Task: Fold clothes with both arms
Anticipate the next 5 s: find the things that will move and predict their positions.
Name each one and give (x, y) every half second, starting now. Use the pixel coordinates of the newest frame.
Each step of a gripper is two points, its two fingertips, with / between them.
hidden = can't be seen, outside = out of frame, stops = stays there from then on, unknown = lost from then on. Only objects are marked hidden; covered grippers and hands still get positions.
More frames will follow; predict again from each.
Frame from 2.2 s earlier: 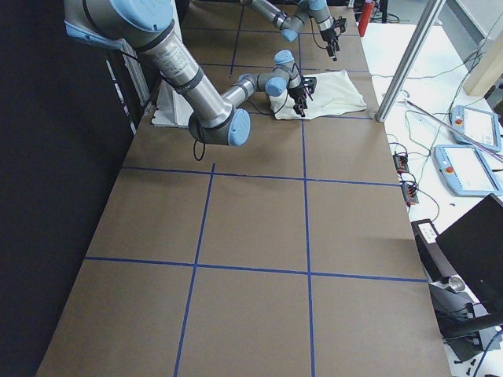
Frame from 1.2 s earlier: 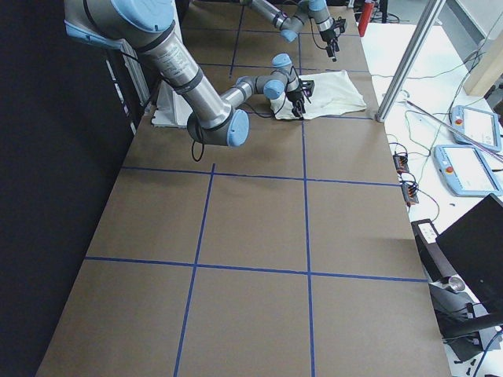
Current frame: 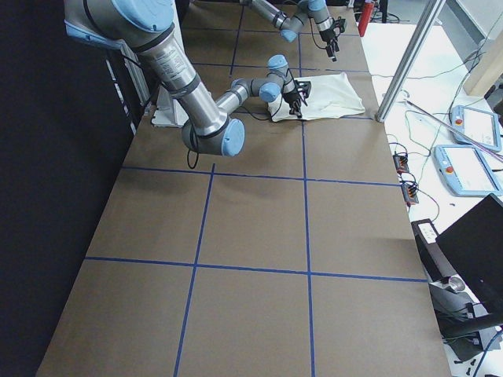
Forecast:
cream white shirt: (316, 97) (309, 103) (303, 108) stops
robot's left gripper: (338, 53)/(335, 62) (338, 53)/(335, 62) (336, 56)/(333, 64) (320, 62)/(317, 69) (284, 68)/(282, 71) (260, 83)/(261, 85) (256, 87)/(257, 89) (254, 91)/(256, 92) stops
robot's right gripper: (300, 117)/(300, 117) (285, 126)/(285, 126) (277, 124)/(276, 128) (276, 109)/(274, 124) (272, 103)/(268, 119) (272, 102)/(268, 119) (272, 103)/(268, 119) (272, 103)/(268, 119) (272, 103)/(268, 120) (271, 103)/(265, 118) (265, 109)/(257, 120)

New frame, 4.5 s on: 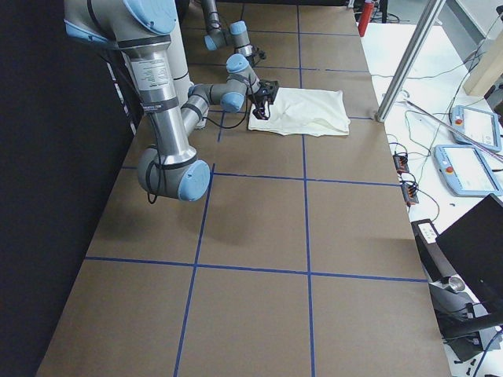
cream white shirt: (299, 111) (299, 111) (299, 111) (299, 111) (299, 111) (299, 111) (299, 111) (300, 110) (300, 110) (297, 109) (285, 103)
robot's left gripper: (255, 92)/(255, 92) (255, 92)/(256, 92) (257, 92)/(257, 92) (257, 92)/(257, 92) (257, 92)/(257, 92) (257, 92)/(257, 92) (257, 92)/(257, 92) (257, 92)/(257, 92) (257, 92)/(257, 92) (256, 90)/(256, 90) (247, 68)/(247, 68)
robot's right gripper: (271, 103)/(265, 118) (265, 110)/(257, 121) (265, 112)/(254, 124) (265, 114)/(255, 125) (264, 115)/(254, 126) (265, 116)/(255, 127) (266, 117)/(257, 127) (266, 117)/(258, 125) (264, 121)/(263, 121) (264, 117)/(263, 118) (255, 103)/(254, 104)

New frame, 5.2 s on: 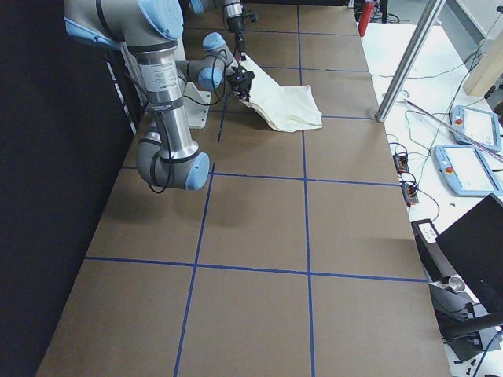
robot's left gripper: (243, 58)/(243, 58) (247, 60)/(247, 60) (273, 63)/(273, 63) (290, 68)/(290, 68) (298, 77)/(298, 77) (296, 78)/(297, 80) (287, 70)/(286, 76) (286, 78)/(280, 82) (287, 82)/(278, 86) (282, 86)/(271, 89) (279, 89)/(273, 91)
robot's right gripper: (246, 97)/(246, 98) (252, 96)/(251, 97) (275, 97)/(274, 98) (293, 105)/(292, 106) (298, 114)/(297, 115) (301, 110)/(296, 116) (300, 91)/(294, 105) (301, 91)/(297, 105) stops

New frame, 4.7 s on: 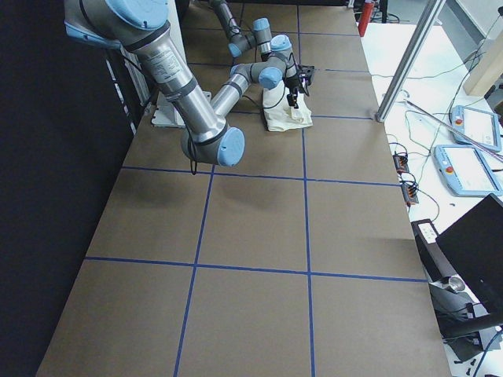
robot's left gripper: (281, 86)/(271, 90) (277, 89)/(274, 90) (268, 88)/(267, 88) (267, 85)/(257, 85) (266, 85)/(256, 85) (262, 87)/(261, 87) (262, 85)/(260, 85) (276, 72)/(267, 71) (273, 71)/(269, 69) (267, 82)/(266, 79) (265, 89)/(264, 88)

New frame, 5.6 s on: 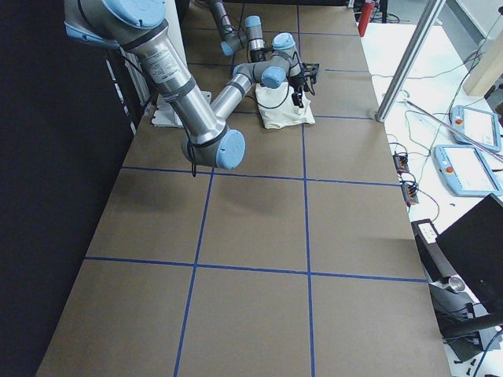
robot's left gripper: (263, 87)/(262, 86) (279, 69)/(277, 66) (290, 59)/(287, 58) (290, 58)/(287, 57) (290, 58)/(287, 57) (294, 55)/(292, 56) (310, 37)/(305, 42) outside/(316, 8) outside outside outside
robot's right gripper: (306, 92)/(302, 107) (304, 90)/(300, 105) (300, 96)/(297, 109) (299, 108)/(297, 119) (304, 111)/(303, 121) (319, 105)/(319, 118) (337, 121)/(341, 136) (351, 173)/(363, 192) (319, 234)/(325, 261) (280, 244)/(282, 273) (273, 229)/(275, 256)

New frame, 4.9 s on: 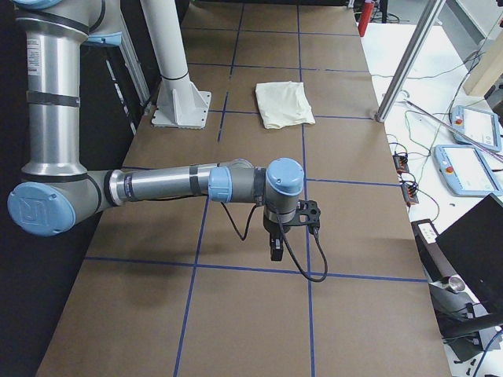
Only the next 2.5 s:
robot's right gripper: (274, 230)/(275, 257) (272, 229)/(274, 255) (271, 232)/(272, 258) (270, 233)/(271, 259) (268, 237)/(270, 263) (268, 242)/(270, 268)

